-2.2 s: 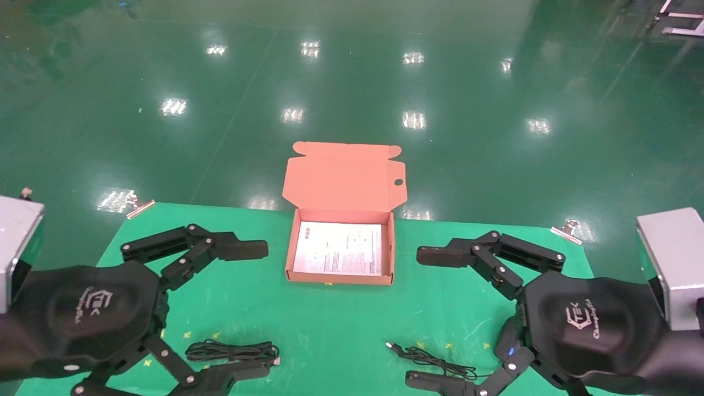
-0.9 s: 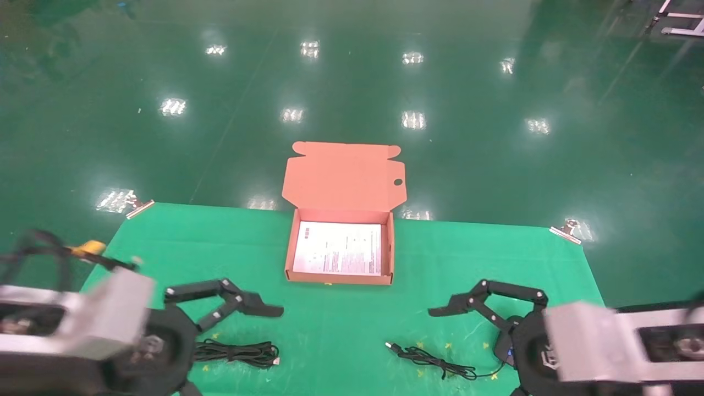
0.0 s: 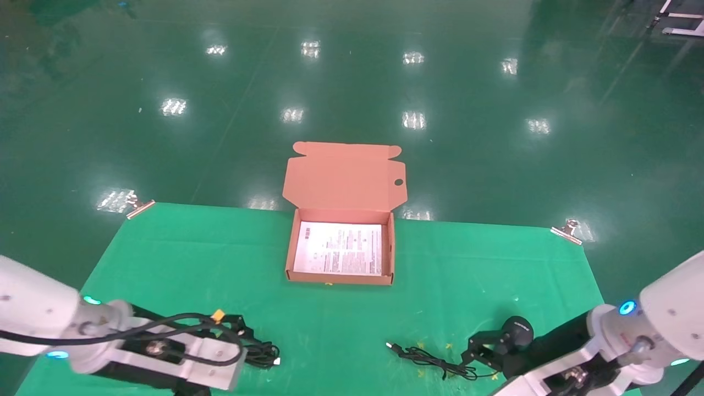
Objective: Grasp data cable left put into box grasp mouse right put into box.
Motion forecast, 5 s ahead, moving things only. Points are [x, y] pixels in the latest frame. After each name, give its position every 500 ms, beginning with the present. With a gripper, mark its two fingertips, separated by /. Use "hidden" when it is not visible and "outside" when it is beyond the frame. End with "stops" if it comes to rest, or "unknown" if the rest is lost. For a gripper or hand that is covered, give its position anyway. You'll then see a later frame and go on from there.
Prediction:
coiled black data cable: [233, 352] [233, 352] [233, 352] [233, 352] [233, 352] [233, 352] [234, 351] [231, 347] [208, 334] [239, 236] [273, 132]
black wired mouse: [513, 339] [513, 339] [513, 339] [513, 339] hidden hidden hidden hidden [527, 328] [453, 234] [374, 133]
robot's left gripper: outside/[252, 361] outside/[239, 350] [231, 384]/[235, 338] [229, 379]/[230, 336] [227, 378]/[226, 336] [227, 376]/[226, 338] [228, 371]/[228, 344] [227, 365]/[227, 355] [206, 346]/[207, 340] [218, 250]/[218, 244] [259, 155]/[259, 149]
robot's right gripper: outside/[473, 374] [522, 395]/[492, 349] [509, 389]/[488, 343] [486, 385]/[471, 340] [458, 379]/[446, 336] [454, 376]/[444, 336] [451, 369]/[445, 345] [450, 362]/[447, 353] [470, 320]/[469, 317] [449, 185]/[449, 182] [373, 74]/[374, 71]

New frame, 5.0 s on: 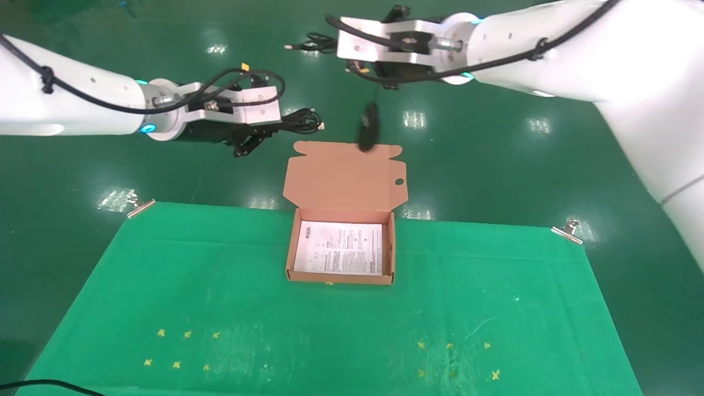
coiled black data cable: [275, 125] [252, 136] [229, 147] [220, 151] [220, 152] [223, 153] [227, 154] [232, 156] [277, 182] [325, 211] [350, 235]
black wired mouse: [368, 126] [368, 156] [367, 185] [348, 212] [329, 239] [326, 253] [329, 257] [332, 262] stops
robot's left gripper: [261, 150]/[260, 145] [252, 142]/[251, 136] [215, 159]/[215, 153] [212, 161]/[212, 155] [212, 161]/[211, 155] [212, 161]/[211, 156] [212, 161]/[211, 156] [227, 168]/[226, 162] [278, 192]/[278, 187] [321, 218]/[321, 213] [339, 239]/[339, 234]
robot's right gripper: [370, 69]/[371, 66] [352, 73]/[353, 69] [344, 134]/[345, 132] [326, 177]/[326, 175] [304, 206]/[304, 204] [303, 215]/[303, 213] [337, 226]/[337, 224] [346, 231]/[347, 227] [378, 215]/[384, 200] [437, 216]/[448, 185] [486, 224]/[501, 181]

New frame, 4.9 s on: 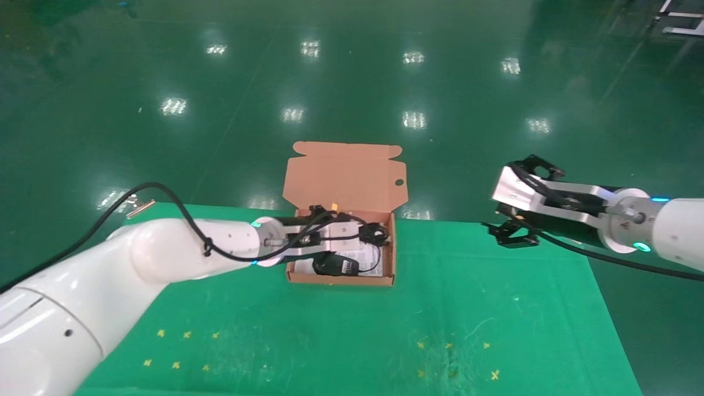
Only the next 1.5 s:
robot's left gripper: [338, 237]/[338, 231] [340, 240]/[340, 234] [336, 195]/[333, 179] [334, 169]/[323, 139]
robot's right gripper: [479, 223]/[494, 181] [493, 221]/[508, 177] [483, 180]/[498, 132] [481, 175]/[494, 126]

